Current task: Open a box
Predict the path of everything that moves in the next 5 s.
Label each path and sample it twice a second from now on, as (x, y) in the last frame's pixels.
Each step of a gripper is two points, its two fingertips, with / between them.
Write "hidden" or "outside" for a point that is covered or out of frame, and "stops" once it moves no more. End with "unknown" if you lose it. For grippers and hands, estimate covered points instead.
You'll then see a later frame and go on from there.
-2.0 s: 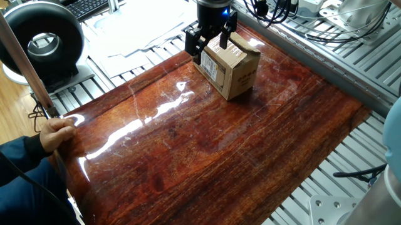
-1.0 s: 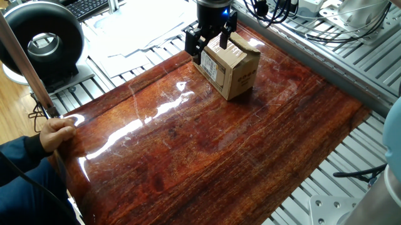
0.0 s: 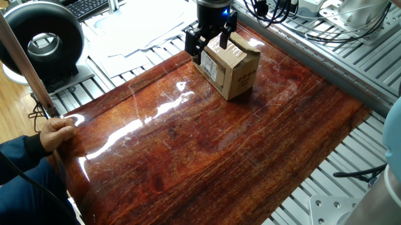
gripper: (197, 61)/(222, 48) (210, 60)/(211, 60) (217, 70)/(217, 69) (219, 71)/(219, 71) (219, 72)/(219, 71) (219, 72)/(219, 72) (219, 71)/(220, 71) (220, 71)/(220, 70) (222, 67)/(222, 67) (228, 60)/(228, 59) (236, 50)/(236, 50)

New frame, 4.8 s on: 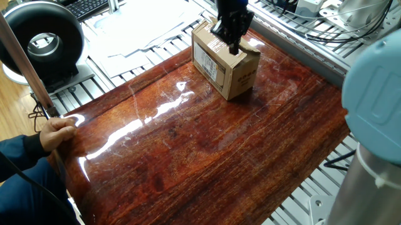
gripper: (233, 53)/(233, 53) (237, 48)/(238, 48) (235, 47)/(236, 47) (231, 45)/(231, 45) (229, 45)/(229, 44) (234, 42)/(234, 41) (229, 42)/(229, 42) (222, 40)/(223, 40) (222, 39)/(223, 39) (221, 35)/(221, 35) (221, 33)/(221, 33)

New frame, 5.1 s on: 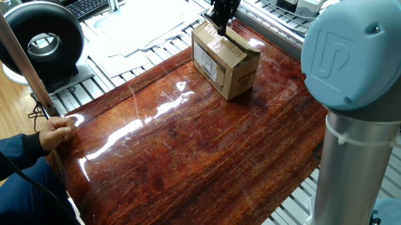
gripper: (220, 34)/(221, 34) (222, 36)/(222, 36) (225, 35)/(226, 35) (231, 27)/(231, 27) (238, 23)/(239, 23) (244, 24)/(244, 24) (245, 28)/(246, 28) (243, 34)/(243, 33) (240, 38)/(240, 38) (242, 34)/(242, 34) (240, 27)/(240, 27)

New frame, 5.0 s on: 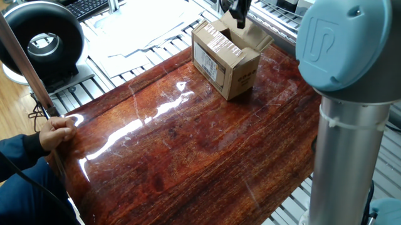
gripper: (239, 27)/(239, 27) (227, 32)/(227, 32) (218, 36)/(218, 36) (215, 35)/(215, 34) (210, 33)/(210, 33) (200, 35)/(200, 35) (197, 42)/(198, 41) (197, 46)/(197, 46) (202, 37)/(202, 37) (215, 29)/(215, 28) (226, 30)/(227, 30)

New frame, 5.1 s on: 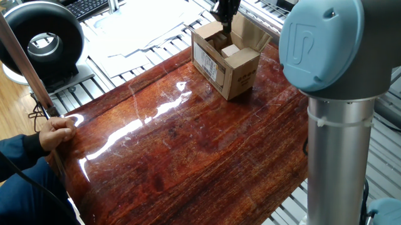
gripper: (226, 31)/(226, 31) (220, 37)/(220, 37) (217, 37)/(217, 37) (213, 31)/(213, 31) (213, 27)/(213, 26) (211, 26)/(211, 26) (210, 25)/(210, 25) (208, 24)/(209, 24) (202, 19)/(202, 19) (193, 8)/(193, 8) (192, 11)/(192, 11)

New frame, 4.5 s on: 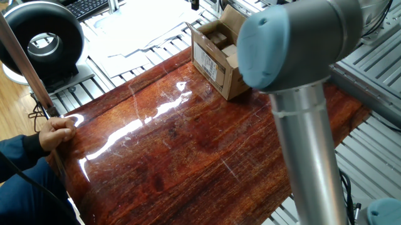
gripper: (194, 8)/(194, 8) (192, 11)/(192, 11) (194, 11)/(194, 11) (202, 13)/(202, 13) (210, 19)/(210, 19) (214, 27)/(214, 27) (214, 31)/(215, 31) (213, 33)/(214, 33) (211, 27)/(211, 27) (206, 21)/(206, 21) (203, 16)/(203, 15)

